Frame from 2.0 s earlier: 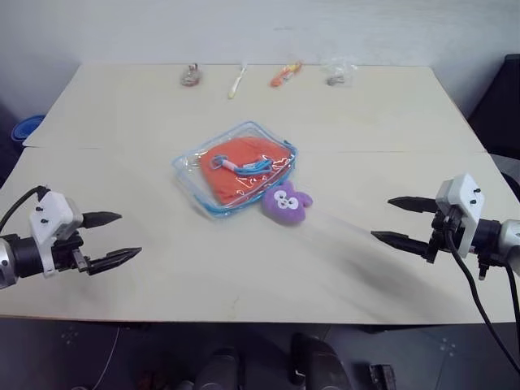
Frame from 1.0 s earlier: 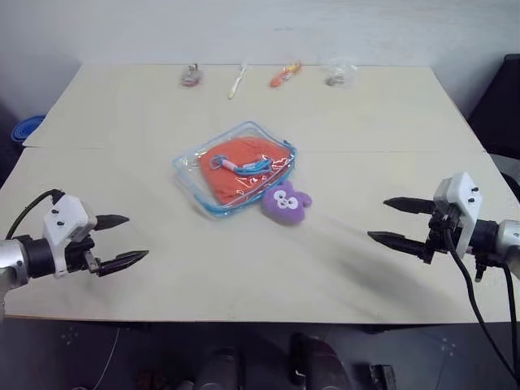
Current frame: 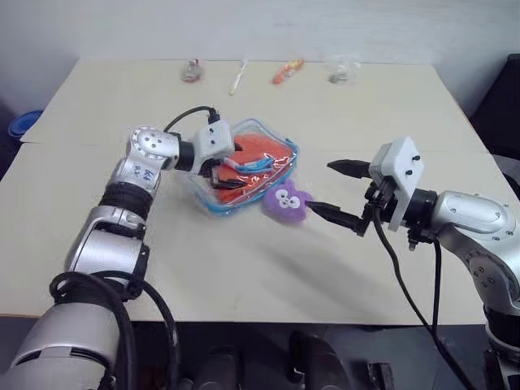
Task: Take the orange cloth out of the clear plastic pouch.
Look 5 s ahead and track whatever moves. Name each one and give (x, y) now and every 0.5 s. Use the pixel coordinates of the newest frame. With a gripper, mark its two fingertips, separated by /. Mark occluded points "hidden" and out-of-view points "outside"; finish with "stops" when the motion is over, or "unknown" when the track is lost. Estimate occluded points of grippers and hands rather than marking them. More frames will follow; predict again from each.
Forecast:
clear plastic pouch with blue trim: (236, 169) (236, 169) (230, 168) (238, 167) (238, 167) (238, 167) (238, 167) (238, 166) (213, 180) (238, 200) (243, 193)
orange cloth: (243, 168) (243, 168) (236, 167) (244, 167) (244, 167) (244, 167) (244, 167) (245, 165) (220, 180) (245, 199) (248, 194)
purple plush bunny: (286, 203) (286, 203) (279, 202) (287, 202) (287, 202) (287, 202) (287, 202) (287, 202) (287, 203) (313, 239) (312, 238)
blue cord bundle with pink band: (243, 166) (245, 167) (201, 147) (75, 204) (78, 223) (80, 225) (80, 225) (80, 225) hidden hidden hidden
left gripper: (243, 149)/(247, 184) (246, 165)/(251, 175) (206, 144)/(210, 149) (82, 201)/(84, 203) (84, 219)/(87, 222) (196, 167)/(209, 204) (234, 184)/(242, 218) (234, 194)/(236, 199) (193, 213)/(193, 218) (200, 221)/(198, 227) (201, 212)/(197, 225)
right gripper: (327, 165)/(305, 203) (334, 162)/(309, 200) (318, 184)/(298, 223) (287, 206)/(284, 253) (287, 205)/(285, 253) (303, 201)/(295, 246) (311, 197)/(298, 242) (313, 195)/(299, 239) (314, 212)/(304, 258) (315, 225)/(310, 273) (323, 225)/(315, 271)

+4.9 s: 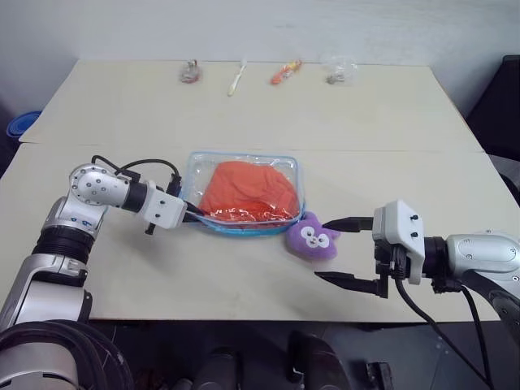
purple plush bunny: (312, 238) (312, 238) (310, 236) (310, 233) (291, 249) (262, 264) (240, 262) (243, 267) stops
left gripper: (203, 214)/(201, 219) (190, 207)/(180, 249) (210, 205)/(201, 249) (214, 206)/(203, 251) (227, 205)/(216, 250) (229, 217)/(215, 262) (223, 224)/(209, 270) (229, 228)/(212, 274) (238, 242)/(218, 287) stops
right gripper: (322, 226)/(314, 273) (328, 220)/(316, 263) (313, 229)/(292, 260) (313, 237)/(308, 245) (297, 252)/(289, 260) (270, 265)/(261, 275) (244, 260)/(237, 276) (278, 223)/(268, 253) (296, 203)/(288, 238) (286, 211)/(287, 223) (295, 205)/(294, 227)

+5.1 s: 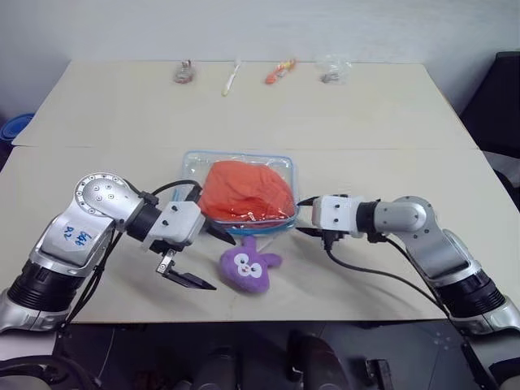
clear plastic pouch with blue trim: (238, 193) (239, 192) (240, 192) (240, 192) (241, 192) (253, 196) (265, 201) (267, 203) (270, 204) stops
orange cloth: (245, 194) (245, 193) (245, 193) (245, 193) (246, 193) (257, 197) (270, 202) (272, 204) (274, 205) stops
purple plush bunny: (247, 267) (247, 267) (248, 267) (252, 265) (247, 261) (207, 252) (162, 238) (140, 231) (153, 249) (158, 256) (159, 255)
left gripper: (236, 244)/(217, 288) (239, 238)/(221, 283) (248, 241)/(228, 283) (252, 253)/(235, 279) (234, 255)/(230, 264) (193, 245)/(190, 257) (145, 231)/(145, 244) (118, 209)/(121, 230) (126, 194)/(127, 231) (199, 184)/(194, 227) (239, 193)/(229, 232)
right gripper: (297, 204)/(295, 227) (292, 209)/(294, 220) (289, 211)/(293, 216) (289, 211)/(293, 216) (290, 212)/(295, 217) (305, 217)/(309, 221) (322, 221)/(326, 225) (330, 220)/(331, 234) (341, 215)/(334, 251) (335, 221)/(322, 266) (331, 221)/(311, 263)

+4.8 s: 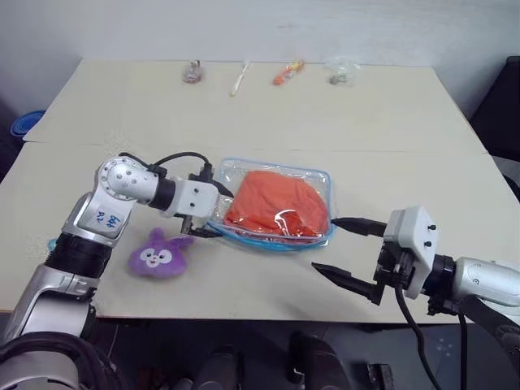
clear plastic pouch with blue trim: (271, 205) (278, 201) (279, 201) (281, 200) (284, 199) (284, 198) (284, 199) (284, 198) (284, 196) (284, 193) (282, 190)
orange cloth: (275, 206) (282, 202) (282, 202) (284, 201) (287, 201) (286, 201) (286, 200) (287, 200) (287, 198) (285, 195) (283, 192)
purple plush bunny: (158, 256) (161, 254) (162, 254) (164, 254) (170, 249) (176, 245) (178, 244) stops
left gripper: (234, 197)/(223, 236) (245, 188)/(238, 227) (248, 190)/(242, 230) (251, 188)/(247, 224) (256, 196)/(253, 210) (255, 193)/(254, 197) (254, 190)/(255, 195) (255, 192)/(256, 196) (256, 192)/(257, 196) stops
right gripper: (330, 221)/(311, 263) (331, 222)/(311, 262) (329, 225)/(309, 266) (328, 227)/(309, 268) (330, 225)/(310, 266) (332, 228)/(308, 264) (326, 230)/(304, 260) (315, 227)/(297, 253) (300, 220)/(285, 242) (291, 209)/(279, 230) (292, 206)/(277, 228)

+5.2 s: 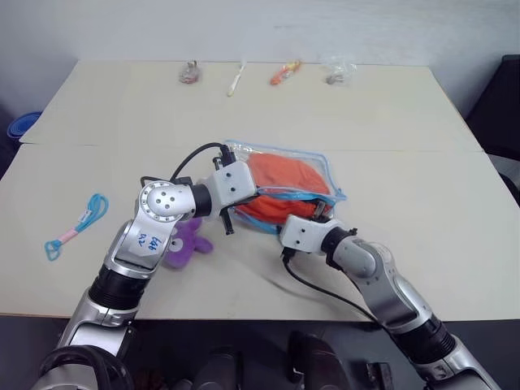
clear plastic pouch with blue trim: (281, 189) (283, 193) (284, 192) (283, 192) (283, 192) (288, 193) (301, 193) (305, 193) (304, 196) stops
orange cloth: (283, 191) (285, 194) (285, 193) (285, 193) (285, 194) (286, 198) (277, 219) (275, 230) (277, 236) (308, 234) (391, 193)
purple plush bunny: (182, 242) (182, 242) (184, 241) (186, 241) (188, 240) (189, 239) (193, 237) (206, 228) (210, 226) stops
left gripper: (259, 190)/(260, 194) (259, 190)/(260, 194) (261, 187)/(262, 191) (260, 186)/(262, 190) (260, 187)/(261, 191) (259, 189)/(261, 193) (266, 186)/(268, 190) (274, 170)/(275, 174) (270, 179)/(272, 183) (262, 188)/(257, 216) (247, 186)/(234, 232)
right gripper: (292, 206)/(276, 227) (290, 206)/(277, 227) (288, 202)/(275, 224) (284, 205)/(275, 222) (283, 208)/(277, 219) (282, 217)/(280, 222) (279, 237)/(276, 246) (273, 253)/(273, 264) (287, 248)/(284, 261) (328, 215)/(315, 227) (414, 164)/(401, 174)

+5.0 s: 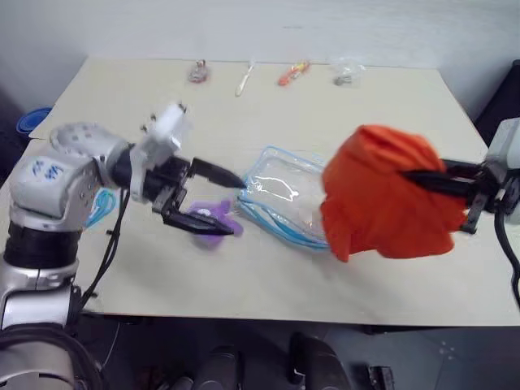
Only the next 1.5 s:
orange cloth: (391, 193) (459, 167) (435, 222) (435, 222)
blue cord bundle with pink band: (85, 223) (76, 228) (81, 225) (81, 225)
left gripper: (247, 186)/(234, 232) (310, 173)/(305, 214) (315, 184)/(305, 227) (308, 177)/(298, 219)
right gripper: (414, 164)/(401, 174) (457, 179)/(457, 190) (431, 236)/(432, 246) (459, 242)/(429, 279)

